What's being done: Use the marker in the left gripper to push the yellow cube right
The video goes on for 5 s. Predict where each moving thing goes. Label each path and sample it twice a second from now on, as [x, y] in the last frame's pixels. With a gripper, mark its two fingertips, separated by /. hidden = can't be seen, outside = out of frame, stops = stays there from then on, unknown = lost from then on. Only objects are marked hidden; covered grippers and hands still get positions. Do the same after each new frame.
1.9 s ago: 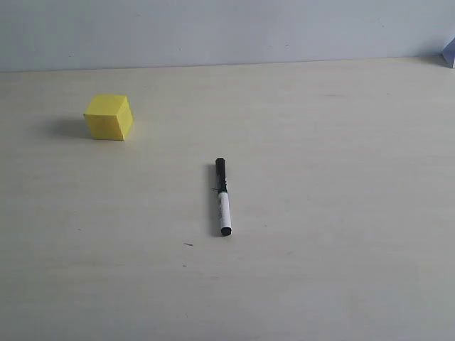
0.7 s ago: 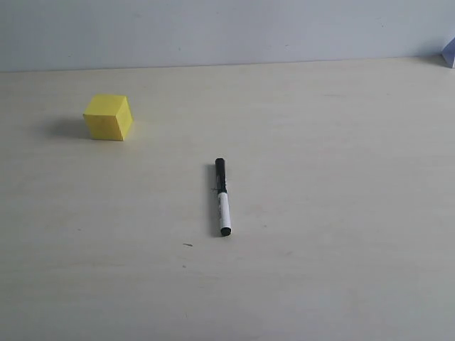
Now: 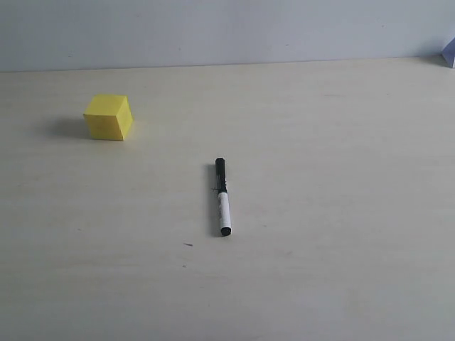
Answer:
robot's left gripper: outside [131, 94]/[132, 94] [174, 112]/[201, 109] [166, 148]/[202, 153] [205, 156]/[238, 159] [229, 142]/[262, 139] [221, 159]/[257, 156] [217, 186]/[252, 184] [210, 202]/[246, 202] [209, 208]/[244, 209] [218, 209]/[231, 210]

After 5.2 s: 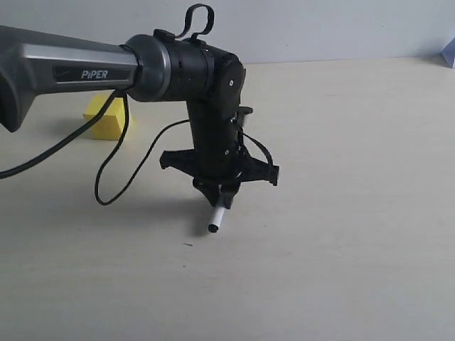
black and white marker: [224, 194] [193, 132] [107, 92] [56, 89] [34, 99] [25, 106] [57, 122] [79, 118] [81, 115] [109, 107] [129, 101]
yellow cube: [109, 117] [109, 117] [109, 117] [109, 117] [109, 117] [109, 117] [122, 117] [142, 116] [152, 115] [175, 112] [194, 111]
robot's left gripper: [218, 205]/[230, 207] [181, 136]/[188, 146] [97, 96]/[101, 105] [43, 87]/[43, 97] [15, 102]/[12, 111] [12, 105]/[9, 113] [36, 121]/[32, 129] [60, 118]/[57, 126] [107, 121]/[104, 128] [107, 105]/[106, 113] [117, 101]/[115, 110]

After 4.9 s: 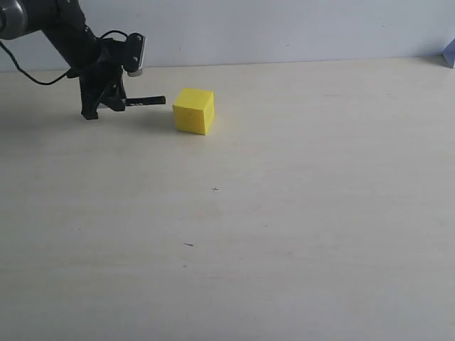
black and white marker: [131, 102] [139, 102] [159, 107] [155, 112] [151, 116] [166, 109] [175, 99] [181, 103] [200, 99] [231, 105] [231, 107]
yellow cube: [194, 111] [203, 112] [216, 113] [216, 113] [216, 113] [225, 113] [242, 112] [248, 112] [274, 113] [290, 114] [293, 114]
robot's left gripper: [123, 102]/[121, 111] [139, 101]/[136, 110] [129, 110]/[127, 118] [131, 117]/[130, 125] [142, 115]/[141, 124] [171, 109]/[170, 118] [163, 98]/[163, 107] [177, 100]/[176, 110] [181, 96]/[180, 105] [229, 101]/[227, 111] [215, 104]/[214, 114]

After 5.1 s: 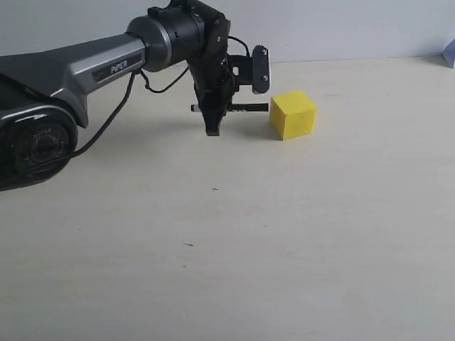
black and white marker: [230, 107] [241, 104] [232, 101] [217, 111] [216, 114] [231, 98] [232, 75] hidden hidden hidden hidden
robot's left gripper: [222, 105]/[222, 115] [221, 97]/[221, 107] [227, 95]/[227, 105] [205, 110]/[207, 120] [214, 110]/[216, 121] [219, 105]/[222, 115] [218, 65]/[222, 78] [227, 61]/[230, 74] [225, 82]/[226, 95] [234, 99]/[235, 111] [232, 114]/[234, 125]

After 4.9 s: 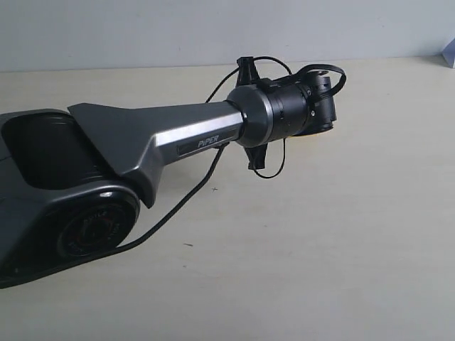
robot's left gripper: [233, 111]/[234, 122] [226, 116]/[229, 128] [228, 121]/[232, 131] [248, 122]/[254, 132] [239, 131]/[247, 138] [248, 121]/[256, 128] [233, 132]/[242, 138] [243, 136]/[251, 143] [247, 134]/[255, 141] [242, 122]/[250, 130] [243, 122]/[251, 130]

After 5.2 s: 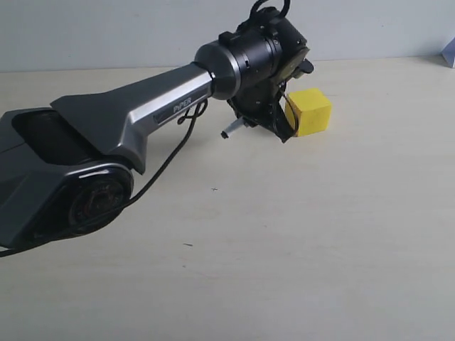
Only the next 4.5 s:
black and white marker: [253, 114] [257, 92] [255, 95] [252, 104] [249, 113] [250, 118] [252, 123] [252, 122] [258, 127] [269, 132]
robot's left gripper: [243, 115]/[250, 123] [242, 85]/[250, 94] [238, 101]/[246, 108] [241, 118]/[249, 126] [236, 113]/[243, 121] [246, 124]/[255, 131] [246, 129]/[255, 134] [256, 130]/[264, 138] [261, 140]/[272, 143] [269, 140]/[280, 141]

